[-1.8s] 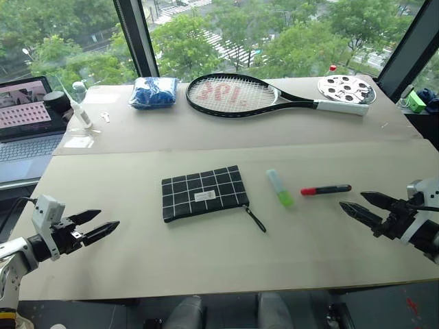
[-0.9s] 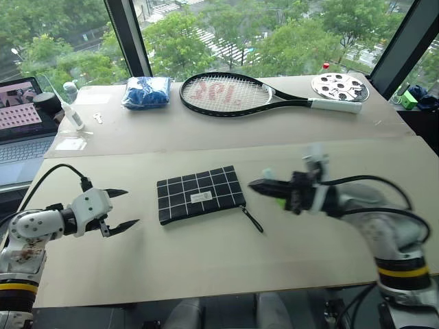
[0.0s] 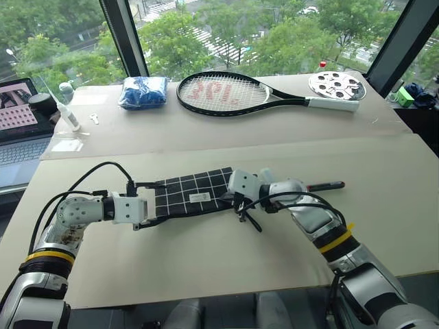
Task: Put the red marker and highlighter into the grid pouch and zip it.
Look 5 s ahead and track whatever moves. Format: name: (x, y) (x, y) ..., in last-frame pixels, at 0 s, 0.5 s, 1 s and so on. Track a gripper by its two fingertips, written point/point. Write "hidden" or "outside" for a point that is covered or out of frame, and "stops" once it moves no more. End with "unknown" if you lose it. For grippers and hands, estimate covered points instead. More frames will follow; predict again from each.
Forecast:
black grid pouch: (198, 194) (198, 194) (195, 194) (187, 175) (187, 174) (188, 172) (188, 171) (190, 173) stops
red marker with black barrel: (318, 187) (318, 187) (316, 185) hidden hidden (315, 184) (311, 182) (311, 182) (311, 182) (313, 183) (316, 184)
left gripper: (166, 186)/(168, 219) (176, 204)/(172, 213) (172, 210)/(172, 215) (165, 193)/(169, 197) (166, 191)/(170, 195) (167, 190)/(170, 194) (165, 188)/(169, 192) (167, 187)/(170, 191) stops
right gripper: (222, 196)/(219, 199) (222, 197)/(219, 200) (232, 178)/(225, 191) (257, 159)/(246, 170) (239, 162)/(231, 169) (225, 164)/(220, 168) (208, 171)/(205, 174) (198, 181)/(195, 184) (194, 188)/(191, 191) (205, 181)/(202, 189) (254, 156)/(250, 174)

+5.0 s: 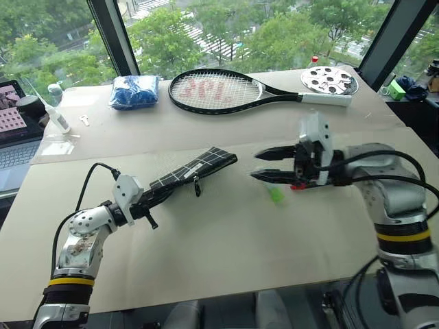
black grid pouch: (193, 171) (196, 172) (196, 172) (196, 173) (196, 173) (197, 173) (201, 173) (202, 173) (202, 173) (198, 173) (195, 172)
red marker with black barrel: (316, 184) (316, 184) (317, 186) (317, 187) (313, 181) (268, 181) (252, 157) (251, 156) (252, 163) hidden hidden
right gripper: (254, 156)/(250, 174) (305, 167)/(300, 182) (314, 175)/(310, 190) (319, 182)/(316, 194) (315, 178)/(312, 185) (270, 176)/(270, 184) (253, 153)/(253, 161) (252, 152)/(253, 160) (253, 158)/(254, 166) (229, 163)/(231, 171) (204, 168)/(207, 178)

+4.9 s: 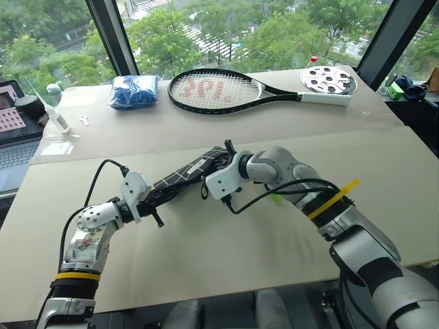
green highlighter: (270, 184) (270, 184) (269, 185) (268, 185) (267, 185) (262, 182) (254, 176) (250, 172) hidden hidden hidden
right gripper: (204, 169)/(206, 178) (206, 164)/(207, 179) (221, 166)/(220, 182) (245, 174)/(240, 185) (268, 182)/(259, 189) (266, 177)/(260, 188) (255, 168)/(253, 183) (241, 164)/(240, 179) (218, 162)/(218, 180) (223, 148)/(221, 172) (209, 166)/(204, 185)

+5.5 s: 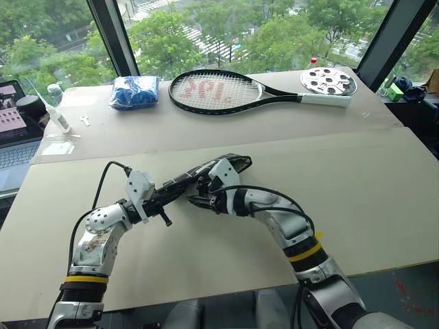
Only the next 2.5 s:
black grid pouch: (204, 175) (208, 175) (211, 175) (225, 183) (233, 193) (231, 199)
left gripper: (182, 186)/(186, 190) (185, 186)/(188, 190) (187, 186)/(190, 191) (198, 187)/(200, 193) (204, 188)/(207, 206) (169, 202)/(177, 223)
right gripper: (195, 184)/(187, 199) (235, 179)/(231, 185) (265, 170)/(260, 176) (291, 194)/(287, 204) (298, 206)/(294, 218) (310, 198)/(304, 208)

